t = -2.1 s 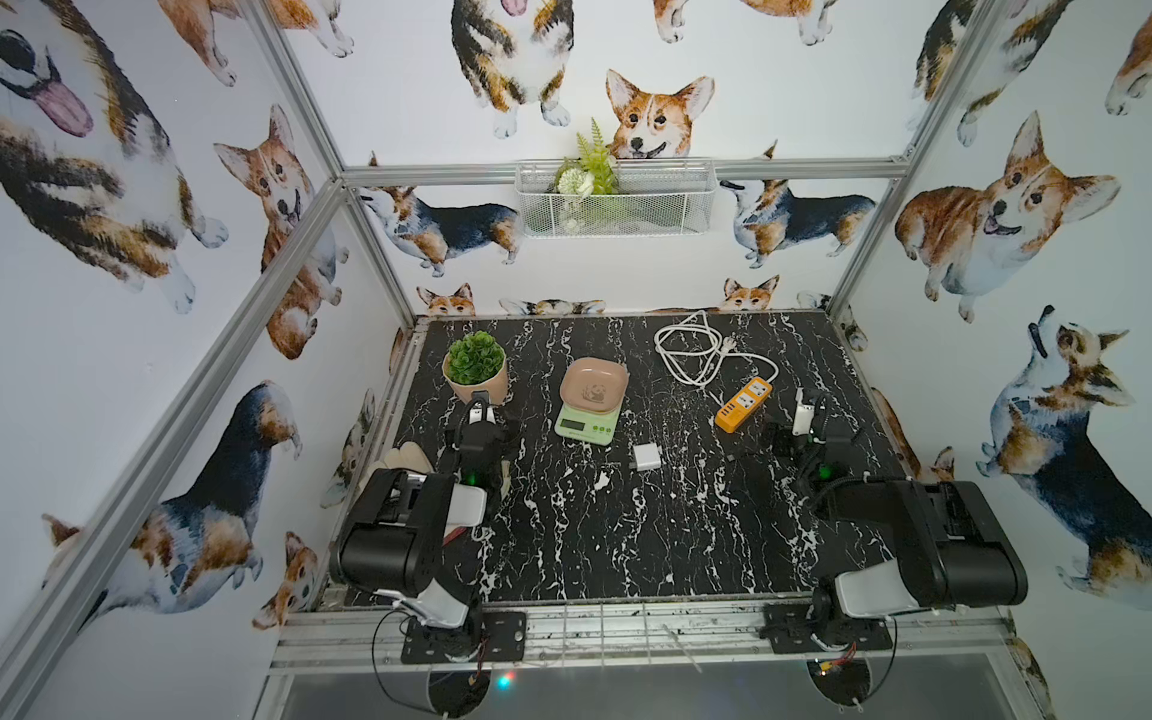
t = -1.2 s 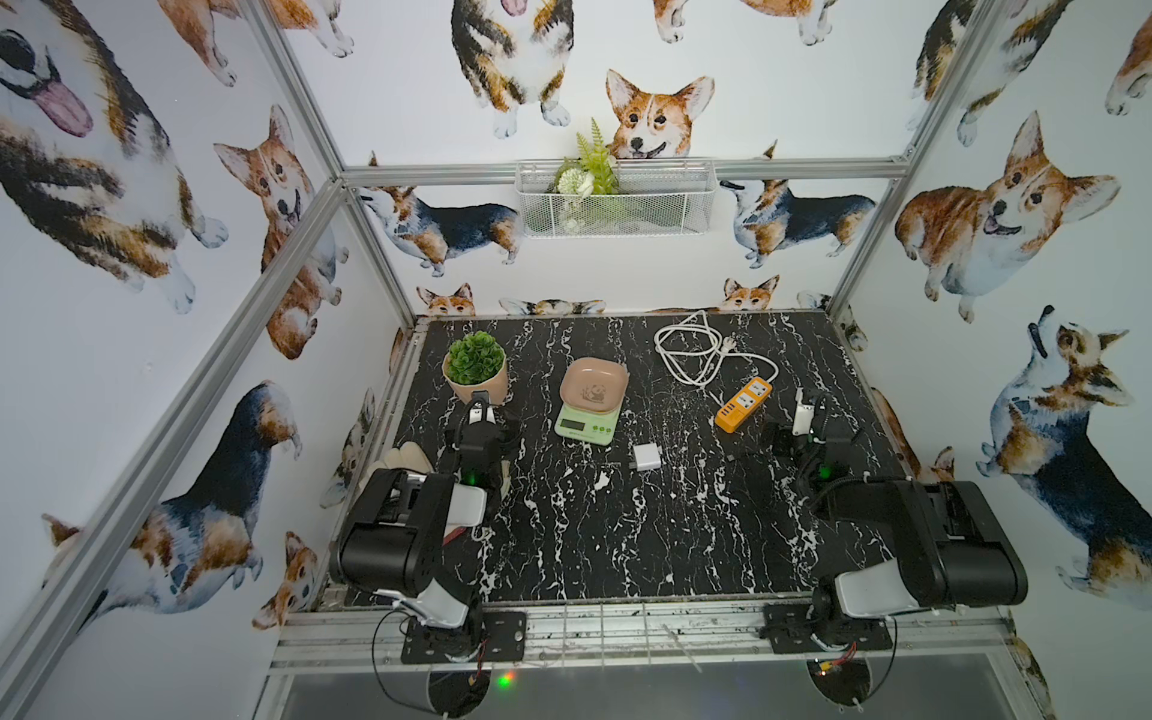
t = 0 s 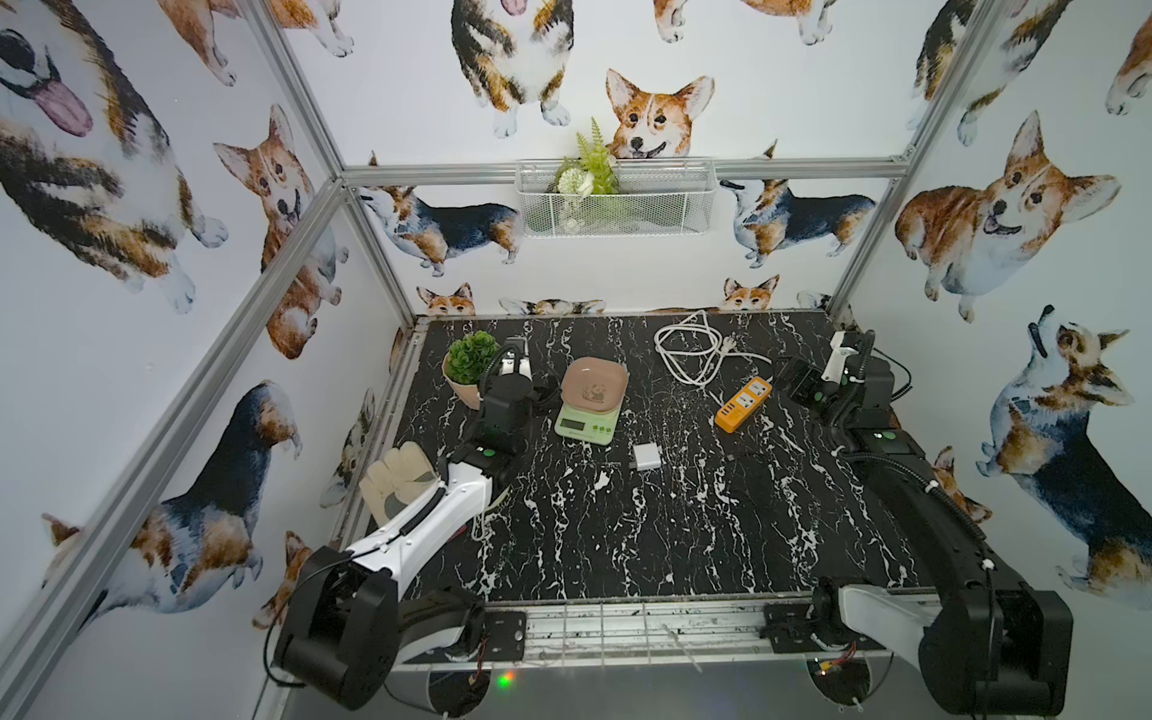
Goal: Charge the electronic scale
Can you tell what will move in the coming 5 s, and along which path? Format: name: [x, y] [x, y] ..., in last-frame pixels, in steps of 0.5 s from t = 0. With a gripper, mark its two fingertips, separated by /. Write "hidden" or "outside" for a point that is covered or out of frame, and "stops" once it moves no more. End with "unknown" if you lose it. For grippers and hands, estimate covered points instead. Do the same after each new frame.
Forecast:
black USB cable: [761, 464] [761, 464] [761, 464] [765, 457] [756, 428] [749, 414] [743, 409] [742, 409] [742, 404] [743, 394] [724, 403]
left gripper: [493, 376]/[551, 380] [590, 395]/[624, 411] [635, 418]/[639, 441] [652, 400]/[653, 423] [679, 391]/[679, 407] [690, 389]/[690, 397] [692, 389]/[692, 396] [693, 389]/[693, 396] [692, 389]/[692, 396] [689, 389]/[689, 396] [688, 401]/[686, 410]
right gripper: [776, 387]/[801, 364] [756, 423]/[774, 403] [758, 452]/[769, 439] [765, 434]/[769, 427] [745, 400]/[749, 392] [737, 384]/[740, 378] [730, 378]/[734, 373] [729, 378]/[733, 373] [731, 371]/[734, 366] [734, 358]/[736, 353] [704, 379]/[706, 373]

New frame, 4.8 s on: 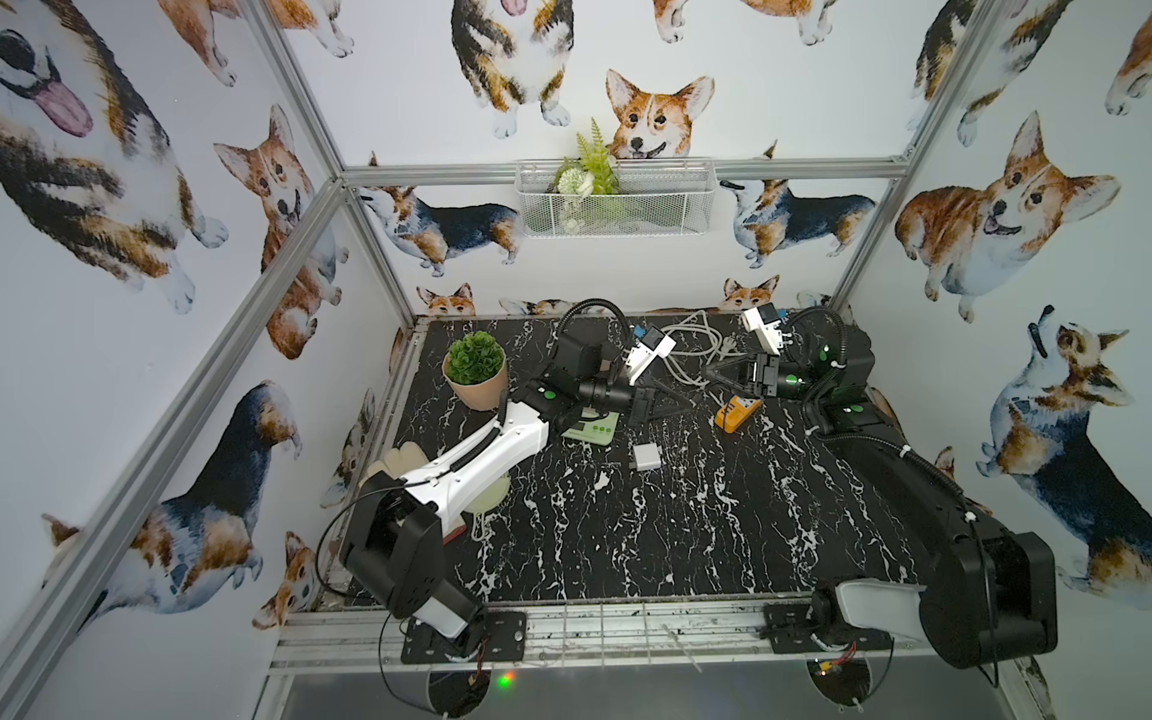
black USB cable: [725, 401] [722, 407] [718, 414] [717, 414] [721, 413] [724, 421] [722, 434] [722, 434] [722, 434] [722, 433] [711, 428]
left gripper: [689, 400]/[688, 409] [686, 403]/[684, 412] [686, 403]/[684, 412] [686, 403]/[684, 412] [672, 415]/[666, 431] [655, 445]/[635, 468] [646, 448]/[635, 472] [648, 446]/[643, 472] [646, 444]/[644, 469] [646, 442]/[644, 466] [649, 434]/[644, 458]
right gripper: [706, 374]/[707, 369] [702, 387]/[702, 382] [697, 400]/[697, 394] [695, 401]/[695, 395] [701, 396]/[701, 391] [709, 407]/[709, 401] [709, 423]/[709, 418] [707, 421]/[707, 416] [707, 421]/[707, 416] [707, 420]/[707, 415] [695, 415]/[695, 409]

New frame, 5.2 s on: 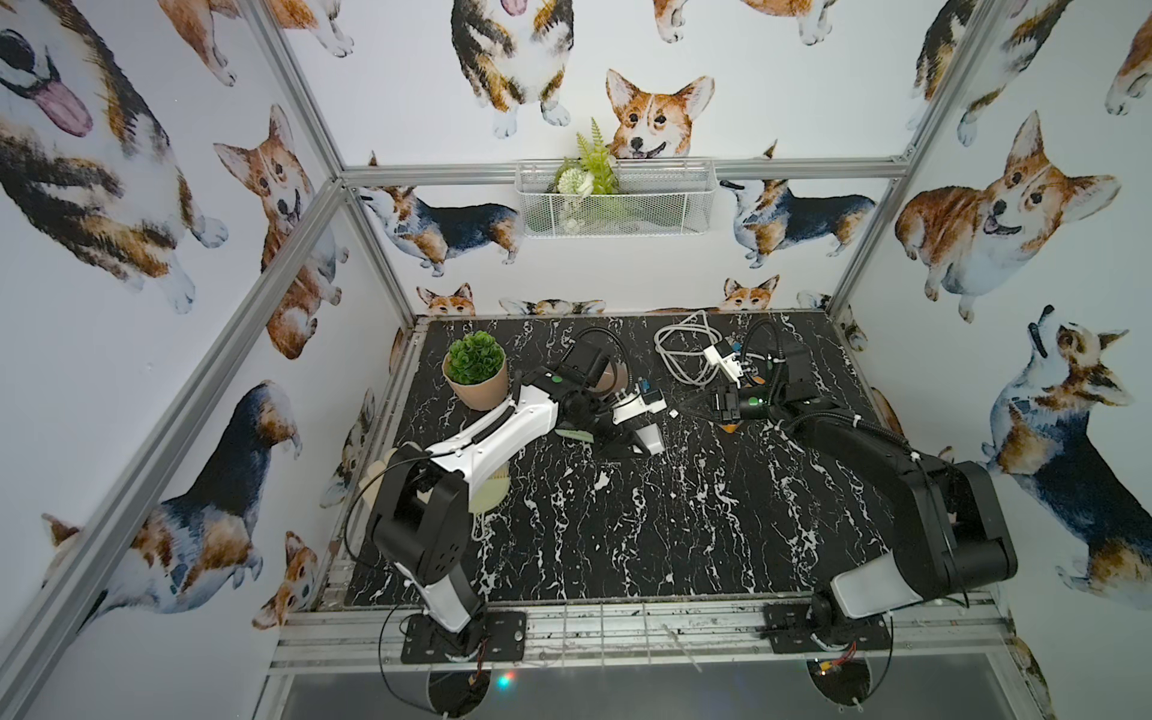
white USB charger: [648, 439] [635, 435] [630, 408] [628, 407] [628, 405] [630, 402] [630, 398] [631, 398] [632, 399] stops
black USB cable: [702, 425] [695, 420] [681, 425] [675, 418] [673, 421] stops
left gripper: [652, 428]/[644, 452] [637, 425]/[629, 448] [624, 401]/[633, 423] [623, 399]/[632, 421] [623, 398]/[632, 420] [624, 395]/[633, 417] [625, 391]/[634, 412] [625, 391]/[634, 412] [626, 392]/[635, 414] stops
right gripper: [684, 410]/[684, 405] [677, 404]/[677, 399] [661, 410]/[661, 405] [652, 398]/[652, 393] [652, 402]/[652, 397] stops

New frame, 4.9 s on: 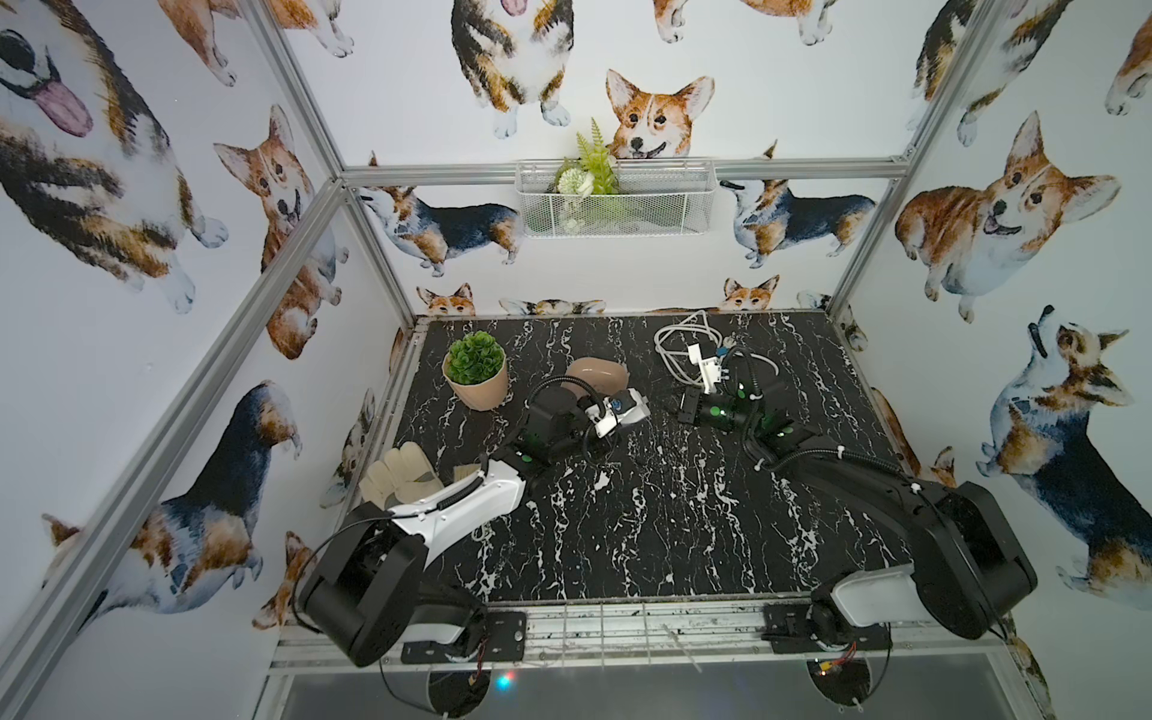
black USB cable: [679, 427] [676, 428] [671, 425] [668, 423] [665, 423] stops
right gripper: [657, 407]/[657, 401] [655, 408]/[655, 403] [650, 405]/[650, 400] [646, 405]/[646, 400] [644, 406]/[644, 400] [643, 408]/[643, 402] [641, 408]/[641, 403] [638, 407]/[638, 402] stops

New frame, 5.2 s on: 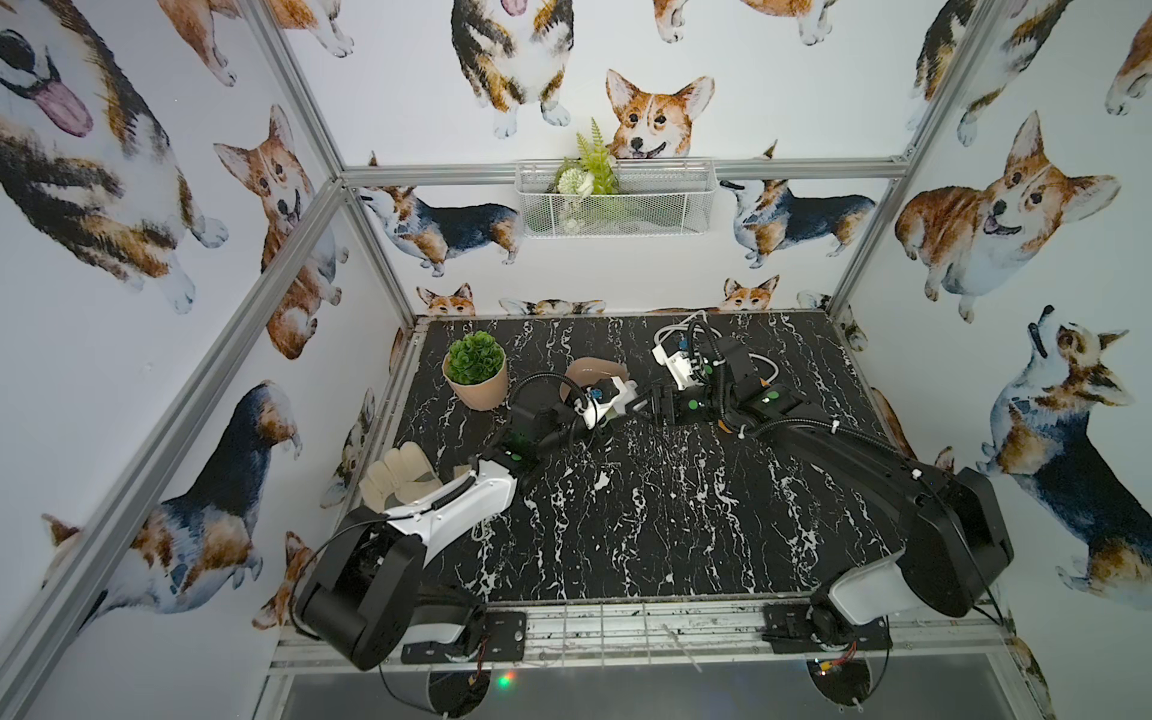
white USB charger: [623, 401] [634, 400] [642, 397] [667, 390] [715, 389] [735, 394] [739, 393] stops
black USB cable: [659, 425] [664, 423] [670, 419] [691, 415] [732, 420] [749, 429] stops
left gripper: [617, 394]/[626, 416] [626, 392]/[635, 416] [624, 391]/[637, 422] [611, 394]/[624, 433] [592, 400]/[601, 443] stops
right gripper: [634, 416]/[635, 400] [635, 412]/[635, 392] [641, 408]/[641, 388] [664, 400]/[665, 381] [711, 398]/[719, 381] [734, 405]/[743, 387] [738, 403]/[747, 385] stops

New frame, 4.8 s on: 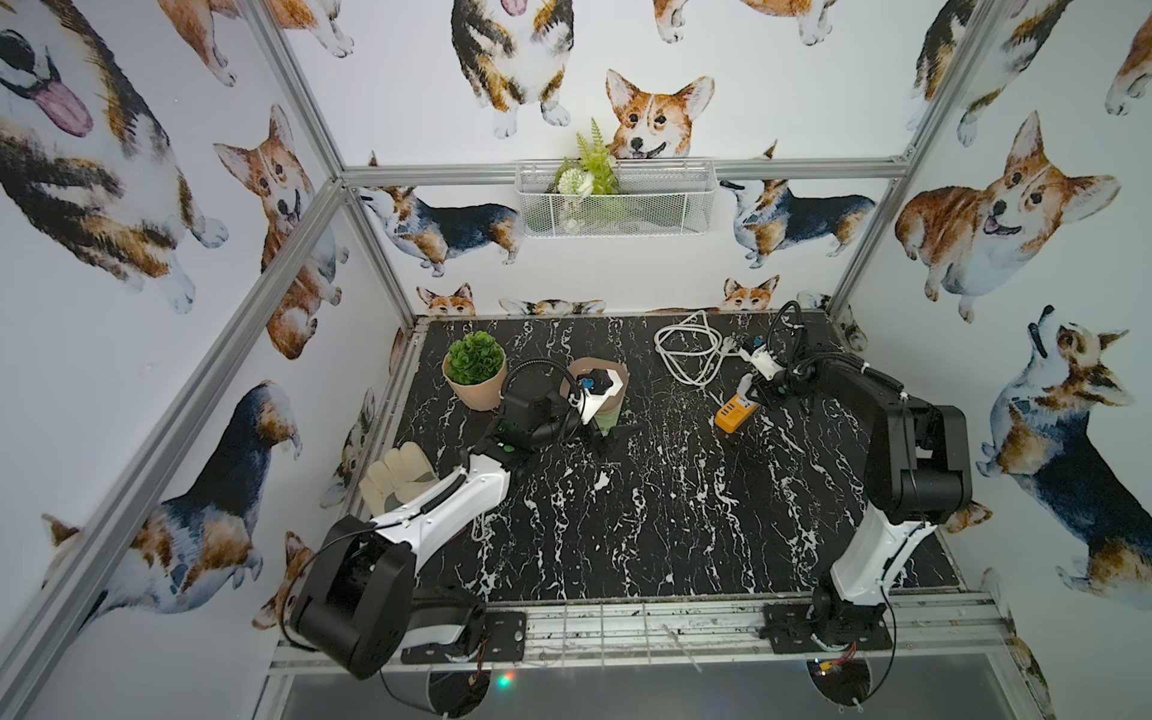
left gripper: [596, 400]/[605, 443] [594, 400]/[603, 443] [594, 400]/[603, 443] [594, 400]/[603, 443] [595, 395]/[607, 435] [595, 365]/[596, 396] [587, 352]/[583, 379] [574, 359]/[571, 386] [562, 363]/[560, 389] [566, 366]/[564, 392] [574, 369]/[572, 396]
right gripper: [745, 400]/[754, 382] [743, 401]/[752, 383] [739, 401]/[748, 383] [735, 400]/[744, 382] [736, 386]/[756, 385] [739, 371]/[749, 357] [706, 396]/[703, 376] [693, 431]/[687, 412] [705, 448]/[696, 428] [717, 450]/[707, 432] [729, 450]/[718, 434]

